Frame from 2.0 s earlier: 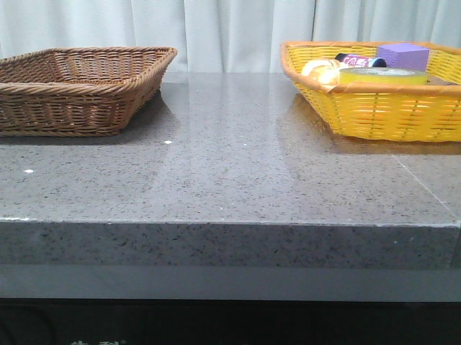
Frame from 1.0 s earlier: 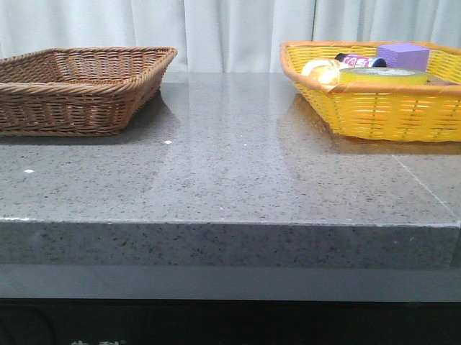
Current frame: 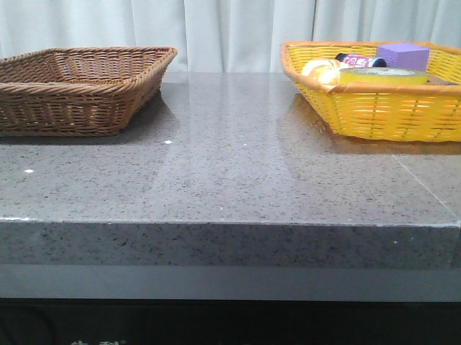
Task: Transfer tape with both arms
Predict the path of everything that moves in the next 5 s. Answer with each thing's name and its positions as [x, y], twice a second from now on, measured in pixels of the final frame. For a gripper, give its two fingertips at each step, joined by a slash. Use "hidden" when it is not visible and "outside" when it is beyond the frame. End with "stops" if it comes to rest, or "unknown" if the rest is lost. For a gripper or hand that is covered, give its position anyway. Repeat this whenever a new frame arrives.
yellow tape roll: [383, 92] [383, 92] [383, 92] [383, 92] [383, 92] [383, 92] [383, 92] [389, 52] [400, 0] hidden [213, 120]
robot's right gripper: outside outside outside outside [437, 3]/outside [392, 60]/[431, 64] [394, 85]/[416, 87] [406, 58]/[422, 60] outside outside [236, 82]/[250, 77]

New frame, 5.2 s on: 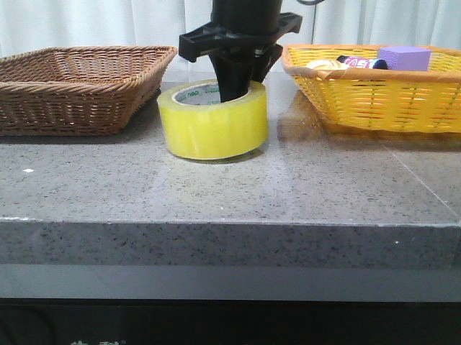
yellow tape roll: [213, 120] [214, 127] [214, 127] [214, 127] [214, 127] [214, 127] [214, 127] [214, 127] [214, 127] [216, 99] [179, 35]
robot's left gripper: outside outside outside outside outside outside [185, 40]/[192, 51] [226, 103]/[233, 119] [215, 137]/[223, 155] [224, 129]/[229, 135] [212, 29]/[222, 32]
robot's right gripper: [233, 101]/[246, 96] [220, 65]/[248, 60] outside outside outside stops

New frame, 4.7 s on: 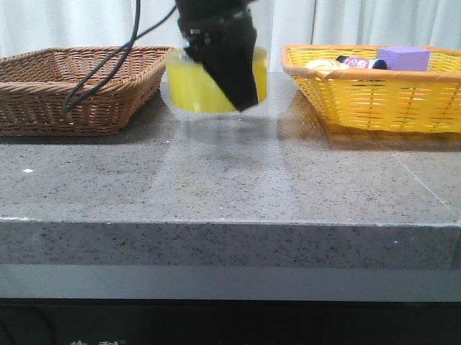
yellow tape roll: [217, 80] [154, 6] [74, 21] [63, 56] [71, 82] stops
robot's left gripper: [228, 95]/[234, 100] [179, 6]/[191, 7] [88, 16]/[101, 17] [80, 61]/[93, 63] [77, 79]/[107, 83] [67, 18]/[105, 19] outside outside outside outside outside

